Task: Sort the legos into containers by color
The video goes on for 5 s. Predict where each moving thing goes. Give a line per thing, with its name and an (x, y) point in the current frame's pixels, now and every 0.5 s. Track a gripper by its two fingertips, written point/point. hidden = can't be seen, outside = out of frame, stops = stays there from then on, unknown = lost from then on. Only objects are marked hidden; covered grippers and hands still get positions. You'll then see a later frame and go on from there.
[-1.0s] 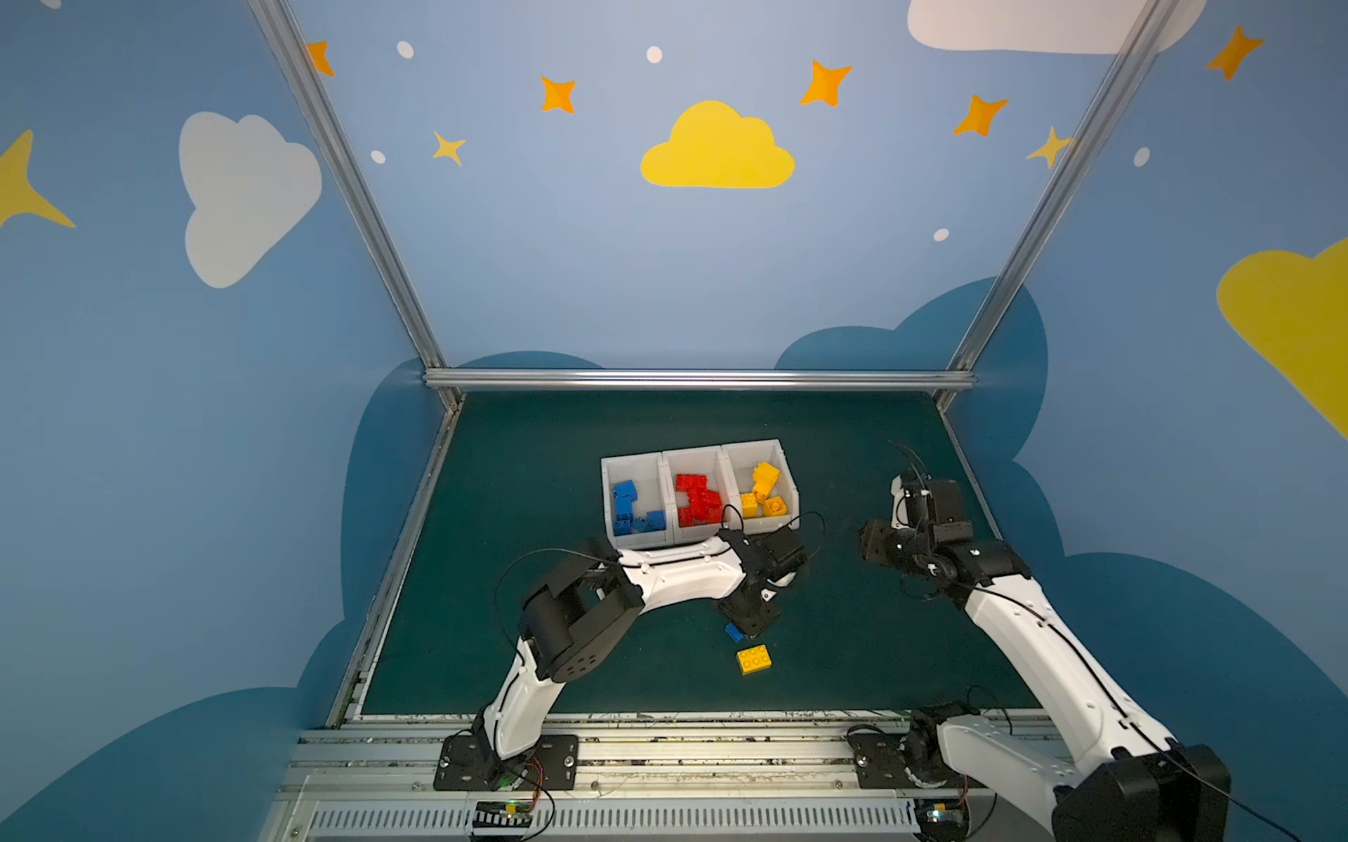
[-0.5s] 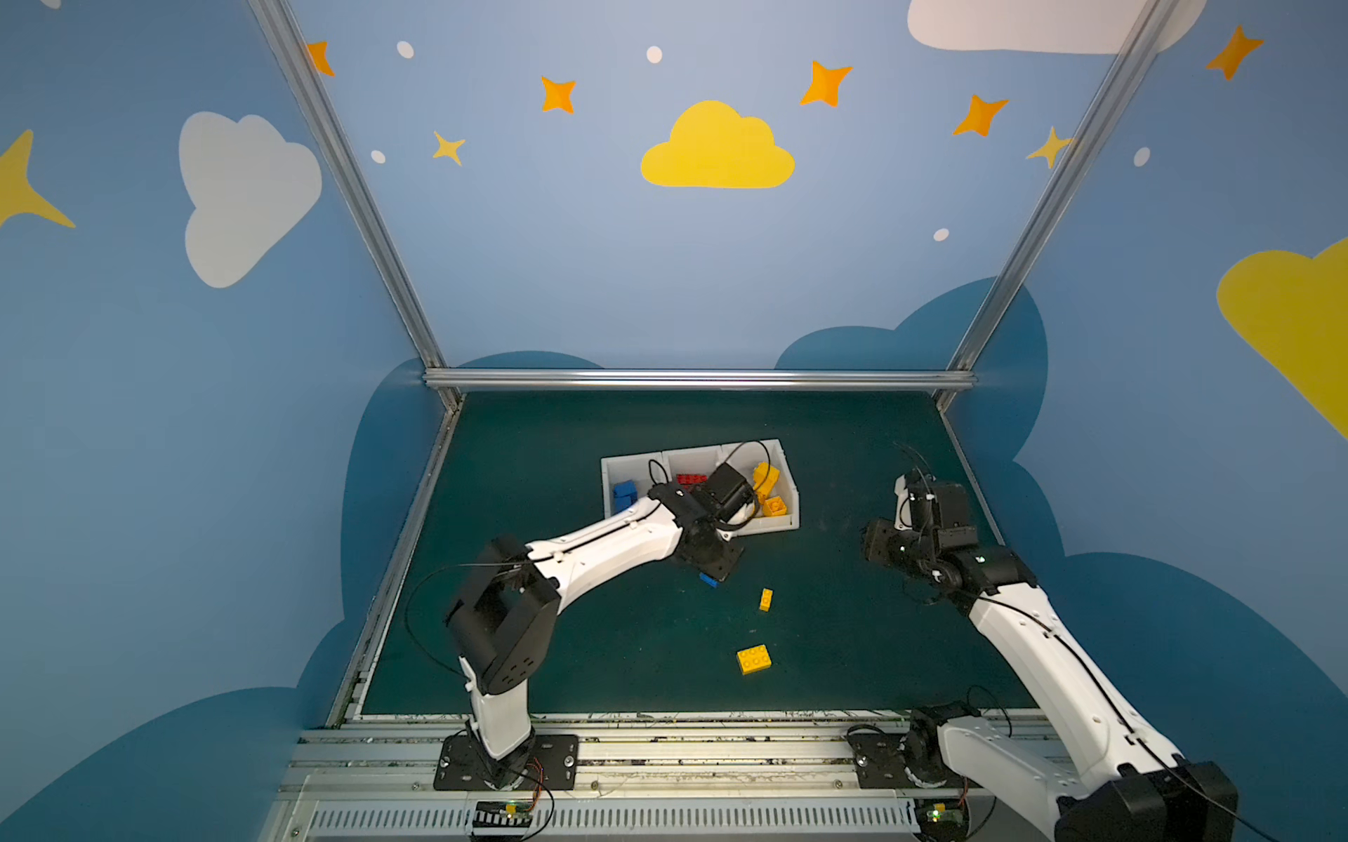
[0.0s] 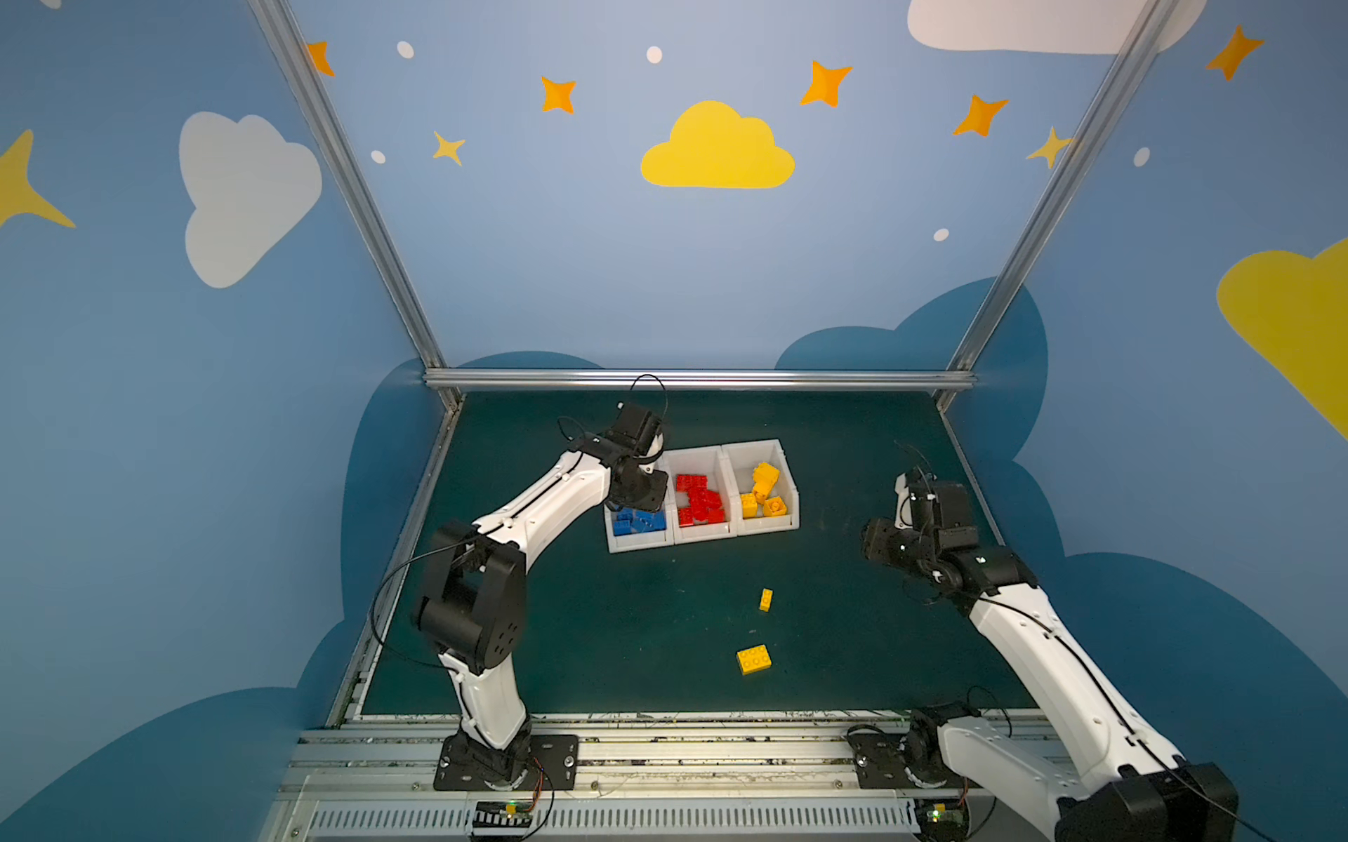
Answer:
narrow yellow lego brick: (765, 600) (765, 600) (765, 600) (765, 600) (765, 600) (765, 600) (765, 592) (765, 556) hidden (744, 476) (744, 476)
left gripper: (651, 507)/(630, 505) (649, 499)/(632, 497) (649, 497)/(632, 495) (642, 507)/(632, 499) (636, 516)/(632, 503) (630, 526)/(632, 507) (628, 529)/(630, 510) (627, 534)/(629, 515) (623, 544)/(625, 525) stops
right gripper: (868, 556)/(864, 535) (868, 556)/(864, 535) (849, 558)/(845, 537) (818, 570)/(821, 556) (787, 583)/(798, 576) (756, 596)/(775, 596) (758, 590)/(773, 589) (758, 542)/(773, 540) (754, 469)/(770, 467) (742, 467)/(761, 465) (748, 478)/(765, 476)

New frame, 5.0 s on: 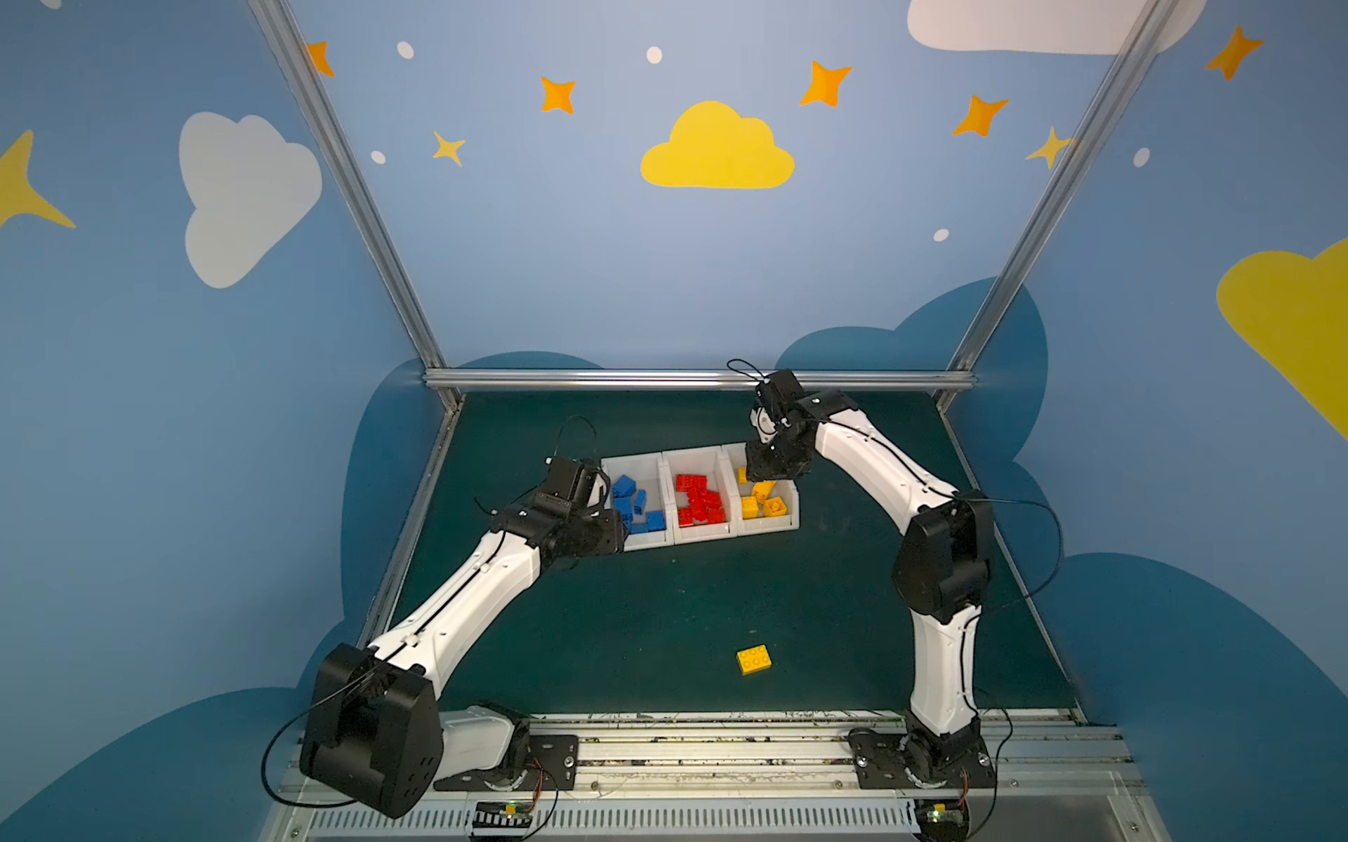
wide yellow lego brick: (754, 659) (754, 659) (754, 659) (754, 659) (753, 646) (750, 594) hidden (748, 482) stops
left gripper: (621, 547)/(621, 528) (621, 547)/(621, 528) (623, 549)/(623, 530) (623, 554)/(623, 535) (623, 556)/(623, 537) (623, 556)/(623, 537) (621, 556)/(621, 537) (619, 560)/(619, 539) (615, 560)/(615, 539) (586, 561)/(586, 540) (556, 573)/(556, 554)
right gripper: (748, 478)/(765, 476) (748, 566)/(767, 564) (731, 642)/(762, 636) (735, 656)/(768, 648) (737, 648)/(768, 640) (737, 575)/(766, 570) (745, 474)/(771, 472) (738, 461)/(765, 457) (743, 461)/(759, 453) (804, 492)/(801, 473) (862, 547)/(859, 528)

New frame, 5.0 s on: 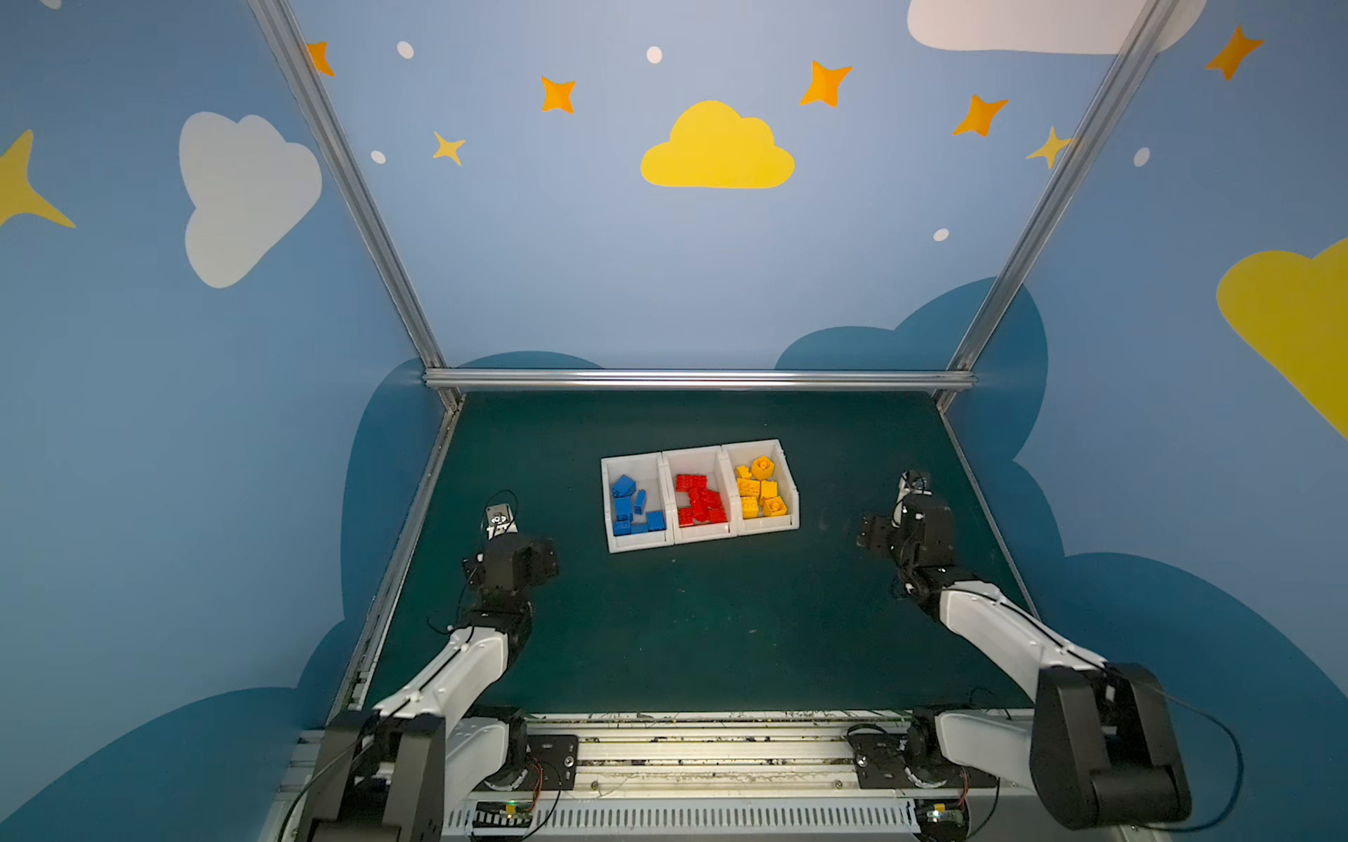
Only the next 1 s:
left gripper: (556, 573)/(556, 554) (569, 549)/(569, 533) (571, 549)/(571, 530)

